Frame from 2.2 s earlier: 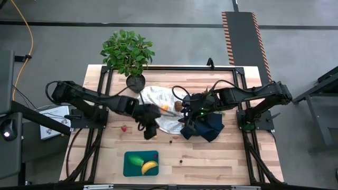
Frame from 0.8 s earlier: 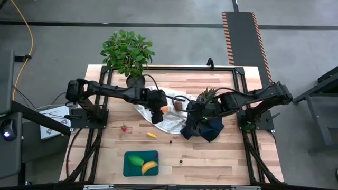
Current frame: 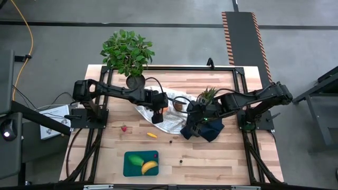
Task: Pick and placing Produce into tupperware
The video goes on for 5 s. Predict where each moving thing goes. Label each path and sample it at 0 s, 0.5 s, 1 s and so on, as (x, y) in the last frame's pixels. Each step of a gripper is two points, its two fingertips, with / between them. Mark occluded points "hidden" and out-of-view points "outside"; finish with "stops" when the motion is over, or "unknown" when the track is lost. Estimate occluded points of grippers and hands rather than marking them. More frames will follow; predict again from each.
orange striped toy vegetable: (164, 108) (164, 108) (164, 108) (163, 109) (163, 109) (163, 109) (163, 109) (162, 112) (160, 120) (153, 135) (144, 149)
robot's left gripper: (160, 105)/(162, 115) (161, 104)/(162, 114) (161, 105)/(162, 114) (161, 106)/(162, 113) (161, 107)/(162, 113) (161, 107)/(162, 113) (160, 107)/(161, 113) (160, 108)/(161, 114) (159, 119)/(159, 125) (152, 133)/(151, 139) (138, 152)/(138, 159)
robot's right gripper: (186, 125)/(189, 116) (185, 125)/(188, 117) (185, 125)/(188, 117) (185, 125)/(188, 116) (185, 125)/(188, 116) (185, 124)/(188, 116) (185, 124)/(188, 116) (187, 120)/(190, 111) (191, 114)/(195, 106) stops

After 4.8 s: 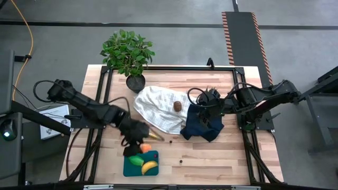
orange striped toy vegetable: (145, 148) (143, 152) (140, 156) (139, 159) (138, 163) (135, 168) stops
robot's left gripper: (143, 146)/(142, 153) (136, 155)/(137, 162) (136, 157)/(138, 164) (137, 158)/(139, 165) (137, 159)/(140, 168) (134, 163)/(136, 171) (141, 153)/(141, 159) (145, 141)/(146, 146) (144, 139)/(145, 144) (145, 137)/(146, 142) (145, 133)/(146, 138)
robot's right gripper: (193, 114)/(196, 105) (193, 116)/(196, 108) (193, 119)/(196, 110) (193, 120)/(196, 111) (193, 120)/(196, 110) (193, 120)/(195, 110) (185, 121)/(187, 112) (190, 121)/(193, 113) (199, 122)/(203, 117) (202, 124)/(205, 118) (202, 123)/(205, 116)

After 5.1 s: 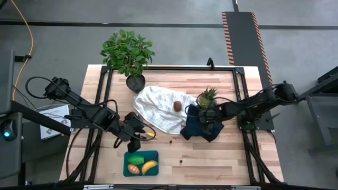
small dark berry: hidden hidden hidden hidden hidden hidden hidden (174, 112) (169, 109) (168, 109) (167, 110)
robot's left gripper: (145, 133)/(146, 138) (145, 132)/(145, 138) (145, 132)/(146, 137) (145, 132)/(146, 137) (145, 132)/(146, 137) (145, 132)/(146, 137) (147, 126)/(148, 132) (150, 125)/(150, 131) (153, 120)/(154, 126) (154, 118)/(155, 124) (155, 114)/(156, 120)
robot's right gripper: (203, 123)/(205, 116) (201, 123)/(203, 117) (201, 123)/(202, 118) (201, 123)/(202, 119) (201, 122)/(202, 120) (197, 121)/(198, 119) (184, 119)/(185, 117) (171, 112)/(172, 110) (169, 111)/(169, 109) (168, 112)/(168, 110) (167, 113)/(167, 111)

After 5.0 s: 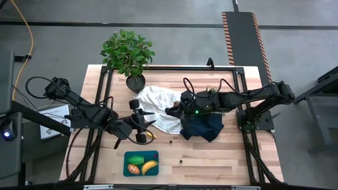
robot's left gripper: (155, 114)/(156, 120) (156, 109)/(157, 115) (161, 104)/(163, 110) (163, 104)/(164, 110) (163, 104)/(165, 110) (164, 106)/(165, 112) (166, 106)/(167, 112) stops

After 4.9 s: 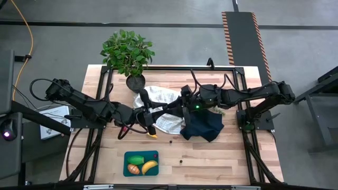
small dark berry: (165, 108) (163, 106) (157, 115) hidden hidden hidden hidden hidden hidden hidden hidden
robot's left gripper: (168, 105)/(168, 110) (165, 103)/(166, 108) (160, 113)/(161, 117) (142, 147)/(141, 151) (138, 159)/(137, 163) (141, 161)/(140, 166) (142, 162)/(142, 166) (141, 161)/(141, 165) (141, 160)/(141, 166) (141, 152)/(141, 157) (138, 133)/(139, 136)
robot's right gripper: (164, 111)/(165, 107) (170, 113)/(170, 109) (193, 128)/(195, 124) (194, 127)/(195, 122) (193, 125)/(194, 120) stops

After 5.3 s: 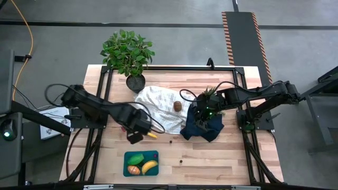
robot's left gripper: (131, 124)/(132, 127) (114, 119)/(116, 121) (114, 120)/(116, 122) (116, 122)/(119, 124) (118, 122)/(125, 127) (119, 124)/(125, 128) (120, 124)/(126, 129) (121, 125)/(126, 129) stops
robot's right gripper: (191, 124)/(193, 118) (190, 122)/(191, 117) (187, 122)/(189, 117) stops

